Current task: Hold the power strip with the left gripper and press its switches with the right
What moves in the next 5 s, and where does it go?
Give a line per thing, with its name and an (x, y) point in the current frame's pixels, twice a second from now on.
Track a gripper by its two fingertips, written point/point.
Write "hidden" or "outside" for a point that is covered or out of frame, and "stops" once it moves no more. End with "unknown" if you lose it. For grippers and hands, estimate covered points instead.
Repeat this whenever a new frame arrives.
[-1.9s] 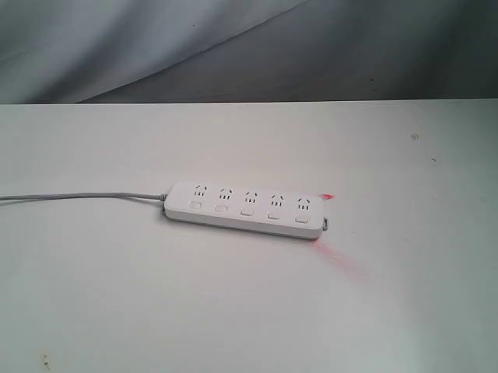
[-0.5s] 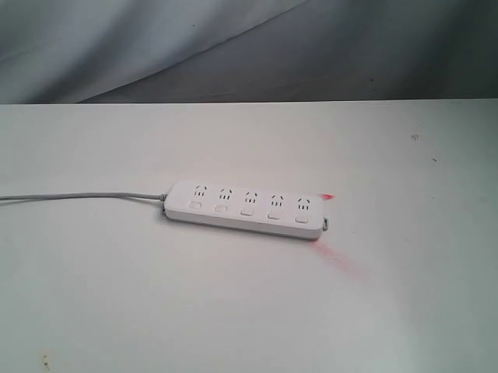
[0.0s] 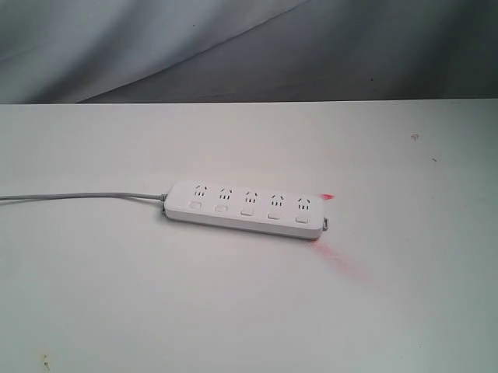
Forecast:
robot's left gripper: outside (19, 189)/(19, 189) (122, 210)/(122, 210) (171, 241)/(171, 241) (157, 234)/(157, 234) (193, 204)/(193, 204) (174, 193)/(174, 193) (180, 194)/(180, 194) (186, 195)/(186, 195) stops
robot's right gripper: outside outside (416, 210)/(416, 210) (376, 227)/(376, 227) (338, 215)/(338, 215) (311, 193)/(311, 193) (307, 202)/(307, 202) (304, 196)/(304, 196) (302, 208)/(302, 208) (298, 213)/(298, 213) (300, 203)/(300, 203)

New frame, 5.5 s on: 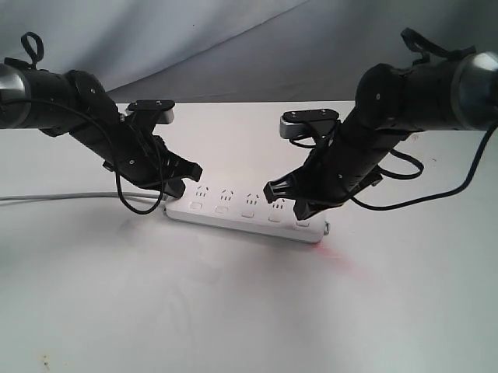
robot's right gripper: (297, 214)/(297, 214) (302, 212)/(302, 212) (303, 219)/(303, 219) (302, 217)/(302, 217) (301, 224)/(301, 224) (295, 232)/(295, 232) (294, 218)/(294, 218) (288, 200)/(288, 200) (273, 203)/(273, 203) (273, 214)/(273, 214) (273, 218)/(273, 218)

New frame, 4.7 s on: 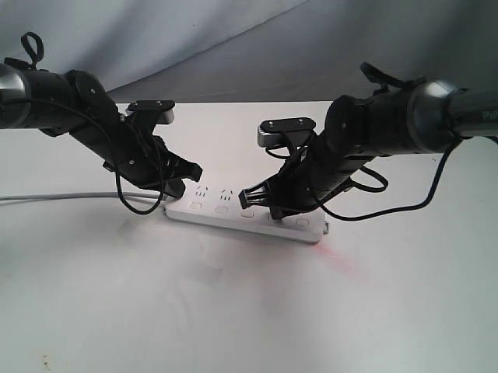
robot's right gripper: (273, 214)/(273, 214) (273, 219)/(273, 219) (272, 223)/(272, 223) (252, 219)/(252, 219) (246, 209)/(246, 209) (245, 211)/(245, 211) (248, 215)/(248, 215) (248, 205)/(248, 205) (247, 216)/(247, 216) stops

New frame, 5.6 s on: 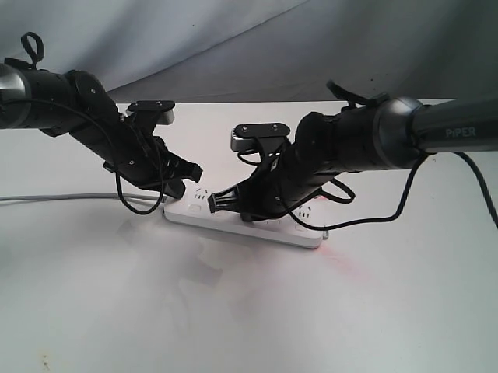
robot's left gripper: (186, 196)/(186, 196) (186, 196)/(186, 196) (185, 194)/(185, 194) (120, 172)/(120, 172) (59, 186)/(59, 186) (1, 211)/(1, 211) outside outside outside outside outside
robot's right gripper: (243, 222)/(243, 222) (240, 218)/(240, 218) (285, 180)/(285, 180) (404, 206)/(404, 206) outside outside outside outside stops

